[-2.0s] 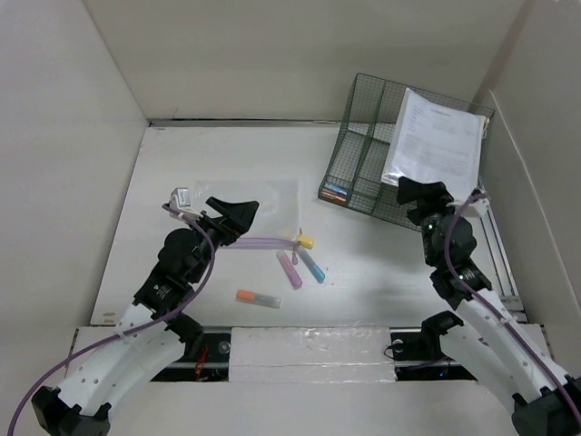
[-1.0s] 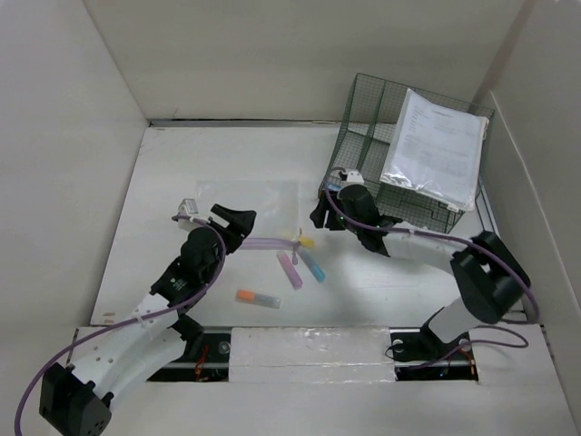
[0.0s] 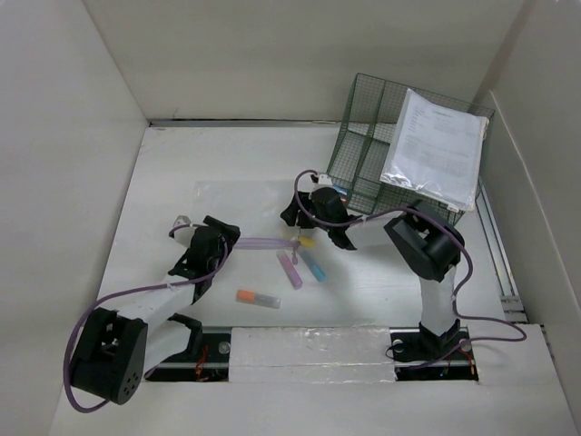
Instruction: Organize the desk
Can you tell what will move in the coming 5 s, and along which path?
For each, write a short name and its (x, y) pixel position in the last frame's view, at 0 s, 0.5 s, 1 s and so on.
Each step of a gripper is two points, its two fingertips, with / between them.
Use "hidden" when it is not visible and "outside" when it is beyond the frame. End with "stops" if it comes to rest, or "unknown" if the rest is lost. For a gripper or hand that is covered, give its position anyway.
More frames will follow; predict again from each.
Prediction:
clear zip pouch with purple zipper: (246, 215) (239, 216) (243, 193) (295, 128) (360, 132) (425, 137) (452, 133) (464, 113) (446, 138) (454, 144) (458, 145)
robot's left gripper: (223, 248)/(236, 227) (232, 246)/(244, 227) (230, 233)/(240, 217) (219, 213)/(228, 199) (224, 215)/(233, 202) (233, 215)/(243, 203) (237, 214)/(246, 203) (242, 217)/(253, 207) (244, 217)/(256, 207) (245, 211)/(256, 201) (246, 204)/(257, 194)
robot's right gripper: (282, 215)/(295, 216) (283, 221)/(283, 221) (280, 191)/(280, 191) (299, 108)/(299, 108) (474, 71)/(474, 71) (429, 165)/(429, 165) (411, 153)/(411, 153) (460, 96)/(460, 96) (411, 164)/(411, 164) (417, 165)/(421, 176) (404, 163)/(418, 178)

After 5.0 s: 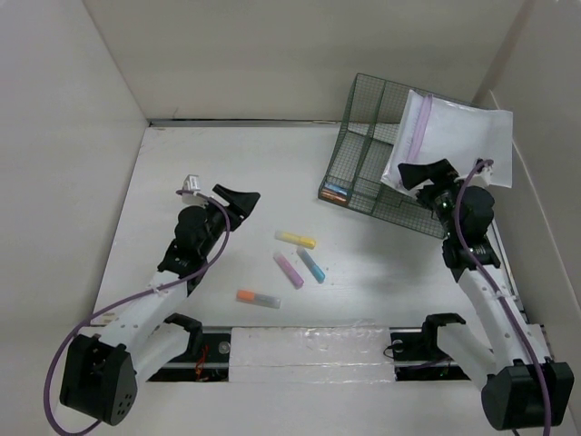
robot's left gripper: (246, 204)/(257, 194) (246, 201)/(259, 190) (286, 207)/(303, 202) (281, 209)/(293, 205) (359, 162)/(372, 162) (411, 157)/(426, 164) (404, 161)/(416, 168) (408, 159)/(411, 161) (401, 151)/(404, 153) (397, 149)/(400, 150) (394, 151)/(397, 152)
robot's right gripper: (400, 166)/(415, 180) (381, 200)/(391, 205) (345, 213)/(345, 213) (359, 213)/(359, 213) (472, 135)/(483, 142) (498, 160)/(508, 169) (490, 166)/(499, 177) (489, 168)/(497, 177) (482, 163)/(490, 172) (481, 151)/(497, 168) (476, 143)/(492, 162)

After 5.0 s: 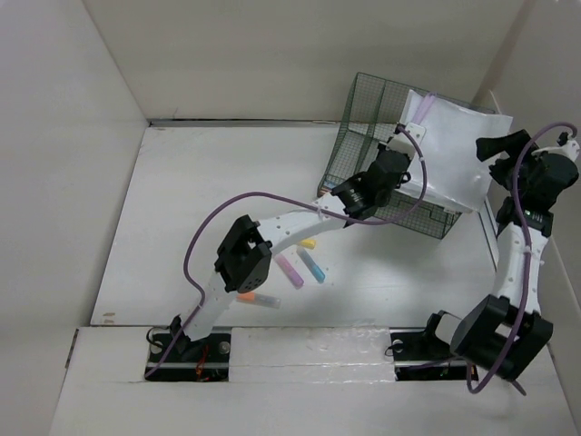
yellow highlighter: (296, 239) (296, 239) (296, 239) (296, 239) (296, 239) (296, 238) (298, 237) (300, 237) (304, 235) (315, 231) (337, 228)
robot's left gripper: (394, 151)/(397, 152) (377, 149)/(404, 159) (358, 117)/(387, 122) (292, 215)/(300, 214) (276, 244)/(290, 238) (277, 234)/(290, 229) (285, 221)/(293, 218) (278, 226)/(292, 222) (289, 227)/(300, 224) (299, 212)/(301, 211) (312, 211)/(330, 210)
robot's right gripper: (481, 140)/(497, 158) (485, 133)/(504, 151) (446, 134)/(446, 134) (349, 210)/(349, 210) (329, 227)/(329, 227) (324, 232)/(324, 232) (336, 222)/(339, 220) (370, 199)/(376, 197) (358, 209)/(364, 206) (362, 210)/(368, 207) (370, 207)/(376, 204)

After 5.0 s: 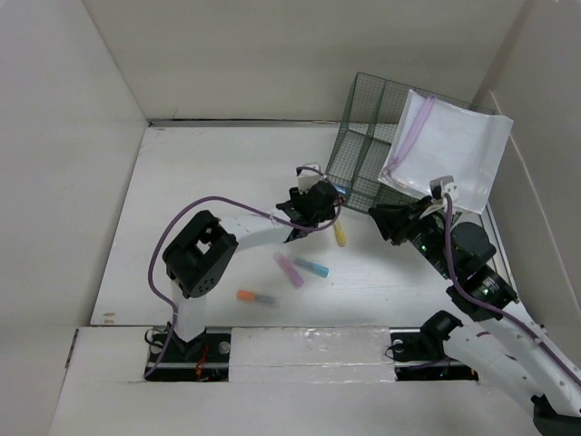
yellow highlighter: (337, 228) hidden hidden hidden hidden hidden hidden (350, 166) stops
robot's left gripper: (310, 209)/(328, 207) (337, 230)/(356, 231) (337, 223)/(346, 224) (325, 227)/(332, 228) (318, 180)/(326, 180) (343, 150)/(350, 152) (347, 126)/(363, 130) (333, 148)/(349, 152) (283, 236)/(291, 235) (268, 284)/(282, 280) (253, 318)/(270, 307)
robot's right gripper: (370, 207)/(376, 204) (373, 208)/(379, 205) (377, 209)/(383, 207) (376, 206)/(382, 203) (381, 204)/(387, 202) (378, 205)/(384, 203) (380, 208)/(386, 206) (377, 209)/(377, 209) (363, 218)/(363, 218) (356, 221)/(360, 219) (353, 226)/(357, 224)

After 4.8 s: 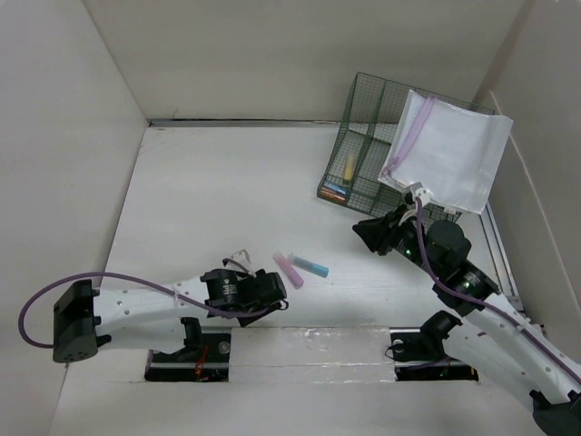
orange highlighter: hidden hidden hidden (272, 270) (280, 258) (291, 210) (331, 137) (357, 124) (349, 156) (347, 163) (347, 164)
robot's left gripper: (258, 315)/(276, 306) (257, 309)/(272, 296) (260, 292)/(273, 280) (268, 266)/(278, 261) (275, 262)/(282, 260) (282, 208)/(288, 205) (332, 128)/(338, 128) (358, 120)/(364, 121) (352, 120)/(369, 123) (320, 131)/(343, 131) (290, 229)/(312, 226)
robot's right gripper: (353, 225)/(357, 223) (352, 228)/(356, 226) (355, 229)/(359, 226) (349, 229)/(358, 224) (349, 228)/(358, 222) (354, 221)/(363, 217) (366, 216)/(376, 213) (365, 219)/(374, 215) (363, 219)/(373, 215) (362, 186)/(380, 179) (374, 171)/(388, 162)

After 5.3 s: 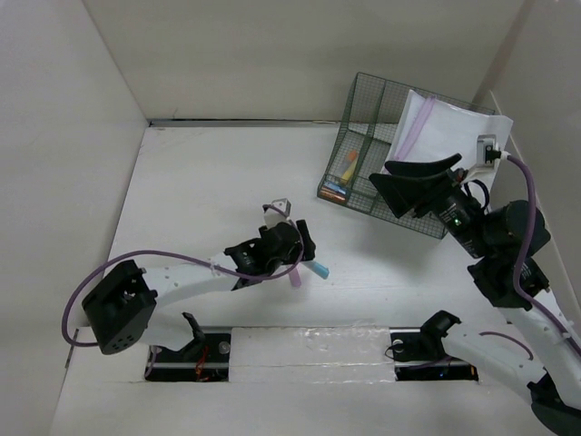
pink highlighter: (291, 269) (291, 269) (291, 269) (292, 266) (293, 263) hidden (358, 118) (347, 151) (341, 154) stops
robot's left gripper: (291, 247)/(314, 245) (292, 255)/(315, 253) (283, 257)/(301, 253) (285, 269)/(300, 267) (284, 266)/(290, 265) (304, 188)/(310, 187) (355, 123)/(360, 124) (349, 125)/(364, 128) (327, 156)/(339, 157) (309, 241)/(327, 237) (298, 263)/(318, 257)
robot's right gripper: (371, 171)/(384, 161) (371, 172)/(384, 160) (361, 173)/(369, 169) (355, 185)/(362, 182) (357, 188)/(366, 184) (360, 197)/(370, 194) (370, 202)/(381, 199) (371, 204)/(381, 201) (376, 203)/(376, 203) (362, 210)/(373, 207) (364, 212)/(375, 208)

